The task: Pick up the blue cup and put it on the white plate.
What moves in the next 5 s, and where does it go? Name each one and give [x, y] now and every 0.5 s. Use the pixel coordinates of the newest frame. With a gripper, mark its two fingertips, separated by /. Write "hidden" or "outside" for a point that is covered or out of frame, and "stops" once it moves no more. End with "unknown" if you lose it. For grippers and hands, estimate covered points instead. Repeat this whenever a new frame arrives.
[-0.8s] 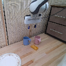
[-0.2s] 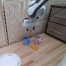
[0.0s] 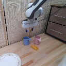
blue cup: [27, 41] [27, 41] [27, 41] [27, 41] [27, 41] [27, 39] [25, 34] [22, 30] [16, 34] [13, 43] [11, 51]
gripper: [32, 30]/[27, 31] [31, 34]/[26, 35] [31, 37]/[26, 39] [32, 40]/[28, 41] [30, 41]/[29, 41] [29, 38]/[29, 38] [28, 31]/[28, 31] [24, 29]/[24, 29] [18, 32]/[18, 32] [13, 41]/[13, 41] [12, 49]/[12, 49]

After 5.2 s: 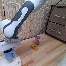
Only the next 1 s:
blue cup: [10, 55] [9, 56] [9, 58]
gripper: [12, 53]/[12, 53] [12, 59]/[11, 59] [12, 52]/[9, 53]

